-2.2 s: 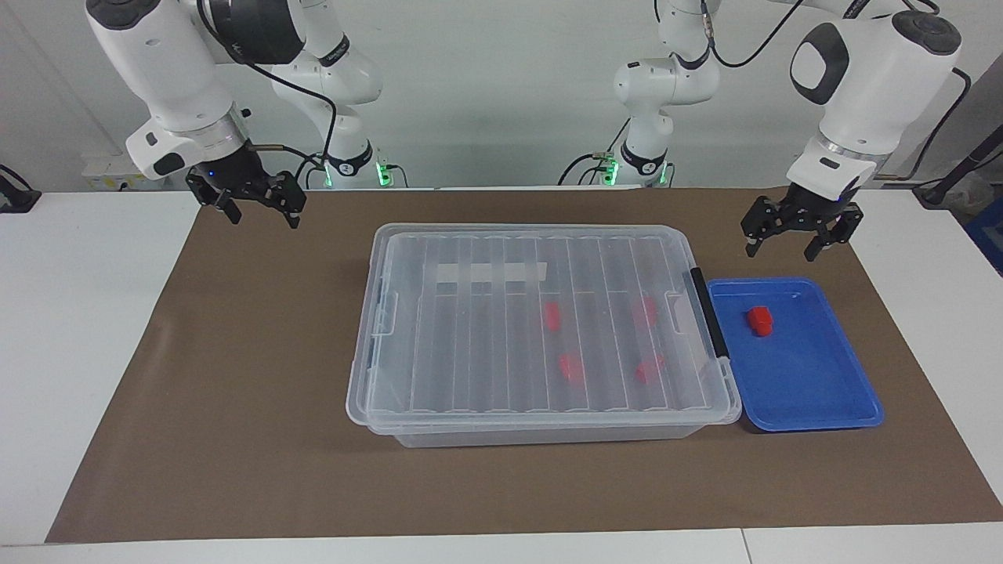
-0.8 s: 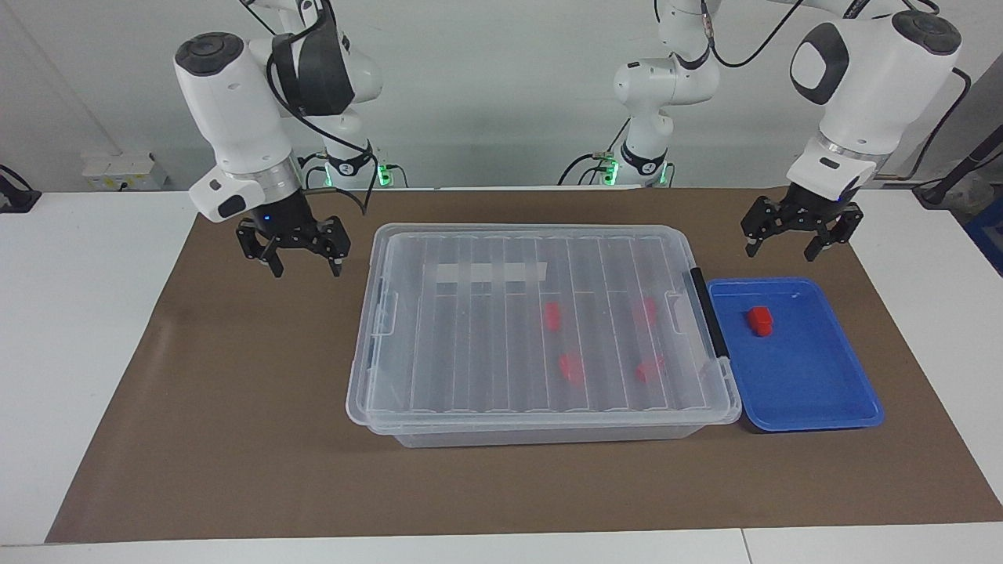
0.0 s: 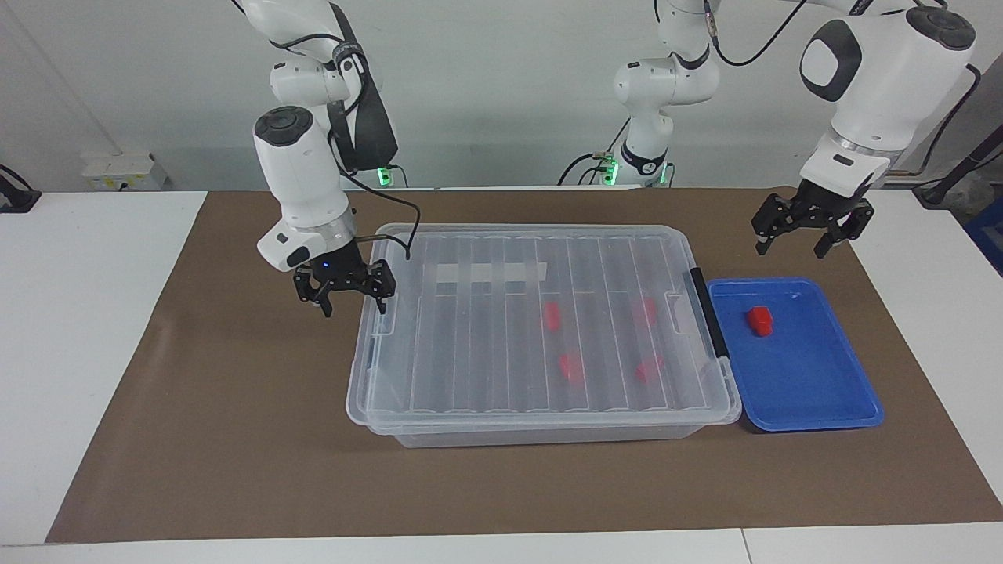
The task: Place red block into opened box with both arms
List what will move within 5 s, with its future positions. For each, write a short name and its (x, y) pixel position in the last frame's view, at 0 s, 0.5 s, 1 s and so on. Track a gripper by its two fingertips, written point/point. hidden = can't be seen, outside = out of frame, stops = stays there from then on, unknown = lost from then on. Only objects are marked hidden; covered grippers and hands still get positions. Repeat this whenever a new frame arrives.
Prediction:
clear plastic lid: (536, 320) (519, 320) (476, 320) (444, 320) (416, 320) (407, 320) stops
red block: (760, 320) (760, 320) (760, 320) (760, 320) (760, 320) (760, 320) (769, 315) (767, 300) (692, 311) (627, 327) (615, 334)
robot's left gripper: (764, 250)/(818, 252) (783, 227)/(834, 226) (784, 267)/(832, 263) (761, 314)/(805, 313) (743, 314)/(783, 314) (743, 315)/(773, 315) (757, 309)/(771, 308) (748, 289)/(757, 281) (645, 319)/(653, 310) (602, 330)/(613, 323) (601, 338)/(613, 332)
robot's right gripper: (331, 314)/(380, 311) (310, 310)/(359, 309) (258, 314)/(310, 309) (227, 315)/(280, 307) (204, 315)/(257, 305) (200, 314)/(253, 305) (207, 306)/(261, 301) (239, 276)/(291, 283) (221, 247)/(275, 255) (227, 232)/(280, 239) (217, 233)/(272, 241)

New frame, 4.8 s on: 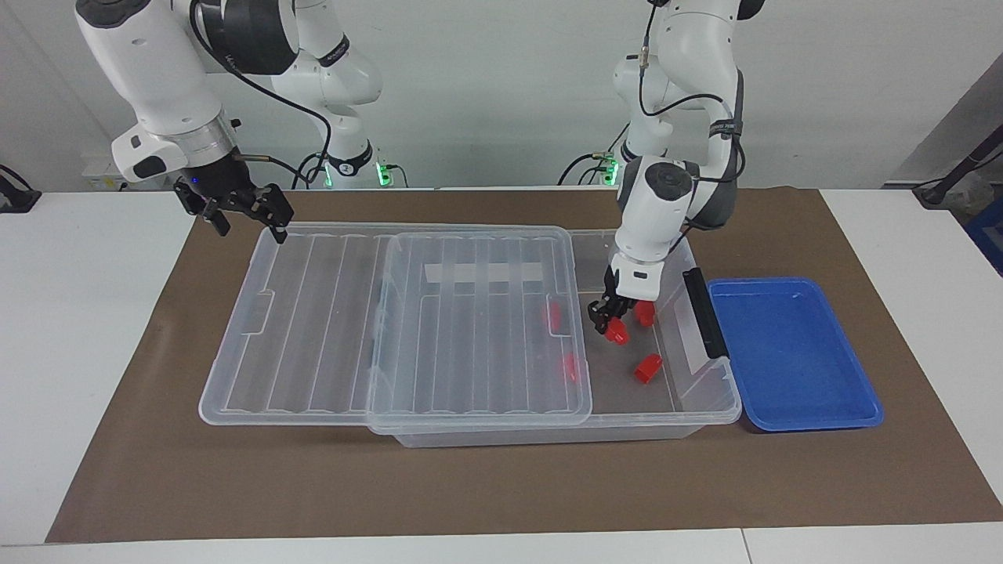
clear plastic lid: (406, 320) (406, 320) (406, 320) (406, 320) (406, 320) (406, 320) (412, 320) (428, 320) (468, 320) (517, 320) (530, 320)
robot's left gripper: (601, 336)/(613, 330) (601, 338)/(614, 333) (600, 344)/(631, 328) (639, 290)/(683, 276) (735, 267)/(785, 267) (801, 253)/(851, 257) (773, 249)/(826, 252) (777, 238)/(832, 241) (766, 239)/(821, 243) stops
robot's right gripper: (219, 233)/(273, 241) (222, 232)/(275, 240) (223, 233)/(276, 240) (218, 261)/(242, 265) (205, 296)/(206, 296) (206, 302)/(206, 302) (225, 309)/(225, 310) (262, 306)/(262, 306) (330, 300)/(330, 300) (349, 293)/(349, 293) (355, 291)/(355, 291)

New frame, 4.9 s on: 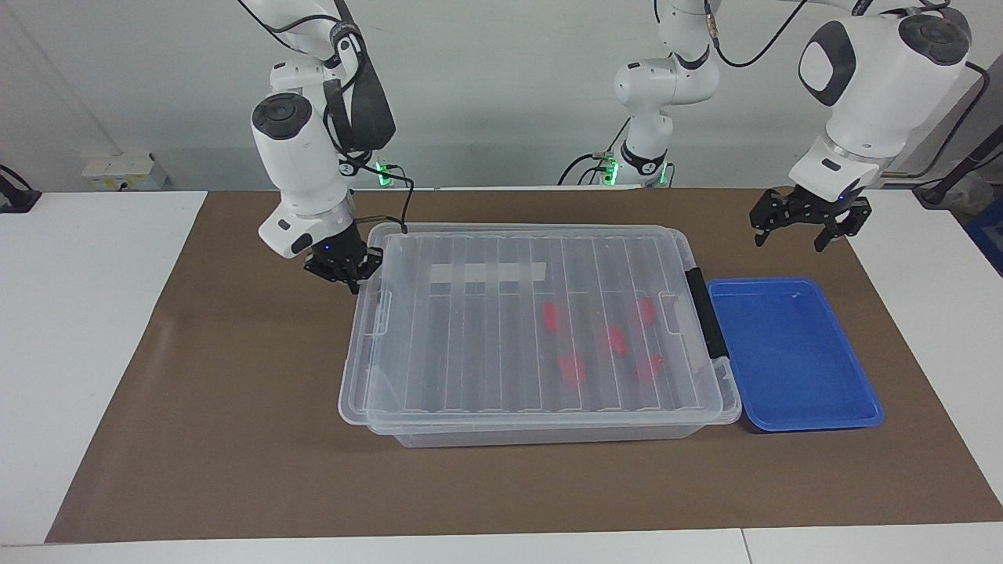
robot's left gripper: (763, 241)/(818, 246) (763, 241)/(819, 245) (765, 241)/(821, 245) (768, 241)/(824, 244) (768, 241)/(824, 244) (768, 241)/(824, 244) (769, 241)/(824, 244) (769, 241)/(824, 244) (769, 241)/(824, 244) (769, 240)/(824, 244) (777, 225)/(834, 228)
robot's right gripper: (356, 291)/(356, 291) (333, 288)/(334, 288) (296, 281)/(297, 281) (317, 288)/(317, 288) (335, 297)/(335, 297) (354, 294)/(355, 294) (365, 292)/(366, 292) (345, 290)/(345, 290) (294, 269)/(294, 269) (241, 232)/(272, 236) (224, 212)/(280, 221)

